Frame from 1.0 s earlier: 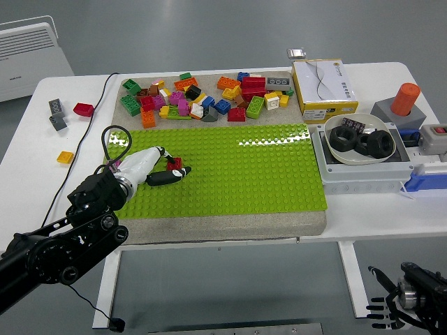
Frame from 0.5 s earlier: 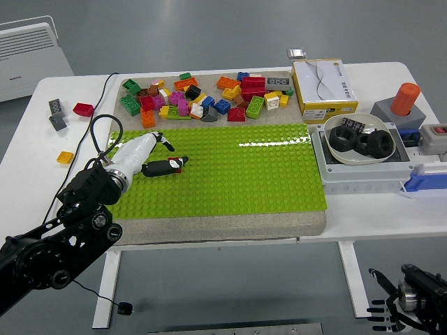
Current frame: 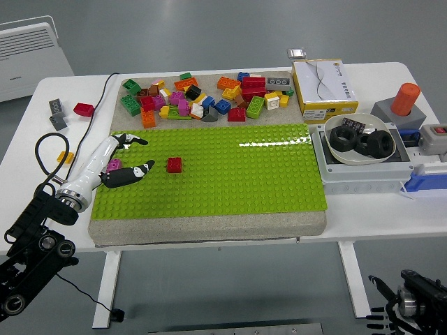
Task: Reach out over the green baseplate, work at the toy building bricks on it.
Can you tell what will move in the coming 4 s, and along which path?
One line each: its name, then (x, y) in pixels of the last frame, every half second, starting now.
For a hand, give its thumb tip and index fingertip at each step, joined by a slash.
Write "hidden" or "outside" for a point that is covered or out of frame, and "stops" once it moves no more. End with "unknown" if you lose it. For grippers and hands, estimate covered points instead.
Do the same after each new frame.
left robot hand: (154, 162)/(147, 143) (123, 161)/(127, 142) (108, 169)/(115, 154) (116, 171)/(123, 142) (115, 174)/(119, 146) (113, 174)/(117, 151) (112, 175)/(116, 155) stops

